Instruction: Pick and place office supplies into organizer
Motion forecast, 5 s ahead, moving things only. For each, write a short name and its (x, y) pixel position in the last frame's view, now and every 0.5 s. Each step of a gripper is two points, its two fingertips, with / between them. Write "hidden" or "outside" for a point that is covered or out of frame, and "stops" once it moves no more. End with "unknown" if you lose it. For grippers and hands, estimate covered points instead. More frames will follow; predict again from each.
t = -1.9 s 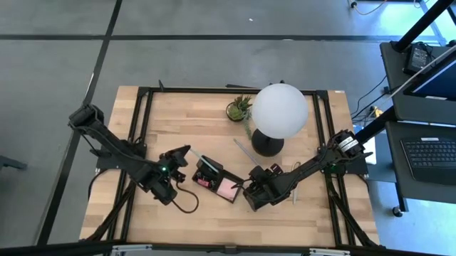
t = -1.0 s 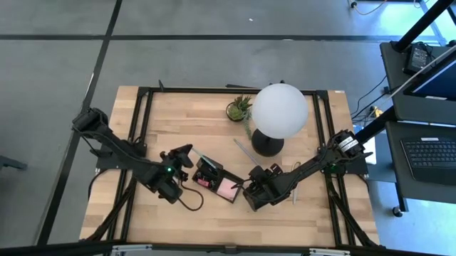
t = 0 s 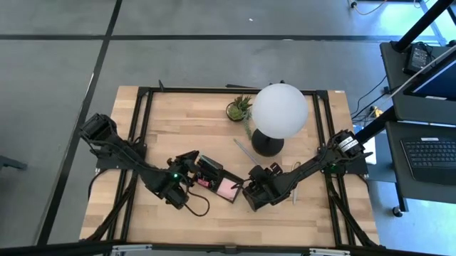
robot's left gripper: (199, 151)/(196, 151) (201, 154)/(198, 155) (190, 144)/(189, 150) (191, 142)/(190, 146) (193, 139)/(193, 143) (192, 133)/(192, 136) (191, 133)/(192, 137) (192, 134)/(193, 138) stops
robot's right gripper: (252, 180)/(259, 174) (252, 180)/(258, 175) (251, 181)/(257, 175) (250, 182)/(256, 176) (261, 174)/(267, 168) (269, 168)/(276, 163) (263, 179)/(268, 172) (263, 174)/(266, 167) (258, 174)/(262, 167) (258, 170)/(260, 166) (260, 168)/(260, 167)

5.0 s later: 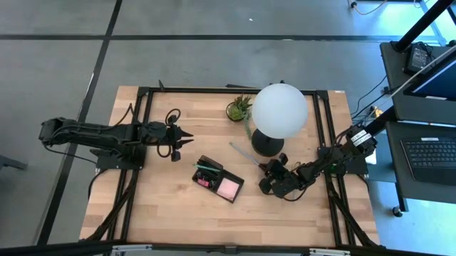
light blue pen: (246, 155) (242, 155) (239, 155) (236, 155) stops
robot's left gripper: (194, 136)/(194, 140) (193, 131)/(193, 134) (198, 133)/(198, 138) (209, 137)/(208, 142) (214, 141)/(213, 145) (217, 145)/(215, 149) (218, 146)/(217, 151) (218, 145)/(217, 150) (220, 150)/(219, 154) (224, 147)/(223, 152) (223, 150)/(223, 150)
robot's right gripper: (260, 168)/(260, 167) (260, 167)/(260, 167) (255, 166)/(255, 165) (251, 164)/(251, 164) (251, 164)/(251, 164) (251, 165)/(251, 165) (249, 169)/(249, 169) stops

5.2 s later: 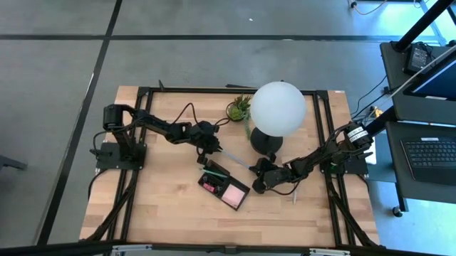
light blue pen: (234, 158) (234, 156) (231, 148) (214, 158) (208, 165) (211, 166) (211, 168) (213, 172) (215, 169) stops
robot's left gripper: (223, 150)/(223, 150) (223, 149)/(223, 149) (220, 142)/(220, 142) (199, 152)/(199, 152) (192, 156)/(192, 156) (197, 153)/(197, 153) (198, 154)/(198, 154) (203, 158)/(203, 158) (204, 152)/(203, 152) (207, 155)/(206, 156) (209, 154)/(206, 157)
robot's right gripper: (251, 170)/(251, 170) (249, 174)/(251, 170) (254, 181)/(256, 174) (257, 183)/(259, 176) stops

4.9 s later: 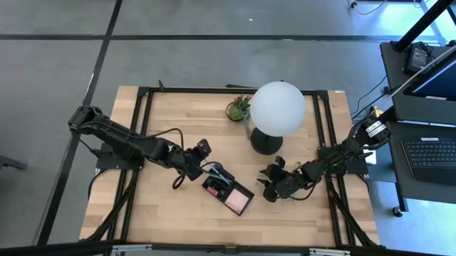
robot's left gripper: (208, 155)/(206, 157) (208, 153)/(206, 156) (202, 148)/(201, 150) (198, 151)/(198, 154) (199, 145)/(198, 152) (199, 143)/(200, 150) (205, 147)/(205, 153) (209, 148)/(209, 154) (210, 151)/(209, 153) (210, 151)/(210, 151) (213, 156)/(213, 156)

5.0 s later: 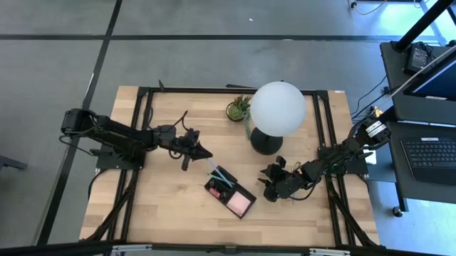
light blue pen: (219, 171) (218, 171) (218, 171) (220, 172) (222, 171) (223, 171) (223, 171) (223, 171) (223, 171) (224, 171) (221, 181)
robot's right gripper: (258, 180)/(260, 173) (258, 180)/(260, 173) (258, 180)/(261, 173) (258, 180)/(261, 173) (258, 180)/(261, 173) (249, 189)/(251, 182) (248, 189)/(251, 182) (247, 193)/(251, 186) (248, 196)/(251, 189) (250, 197)/(251, 193) (248, 186)/(248, 186)

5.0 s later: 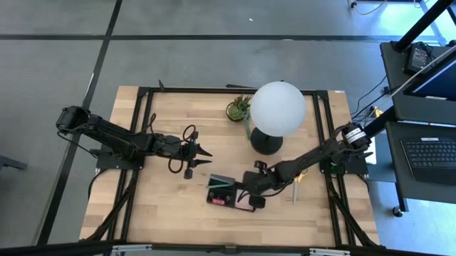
green pencil: (219, 186) (216, 184) (212, 182) (212, 180) stops
robot's right gripper: (248, 186)/(248, 186) (242, 181)/(242, 181) (242, 182)/(242, 181) (242, 185)/(242, 182) (242, 186)/(242, 180) (263, 177)/(268, 172) (287, 169)/(293, 165) (303, 168)/(310, 166) (307, 171)/(314, 170) (305, 172)/(312, 171) (301, 170)/(307, 170)

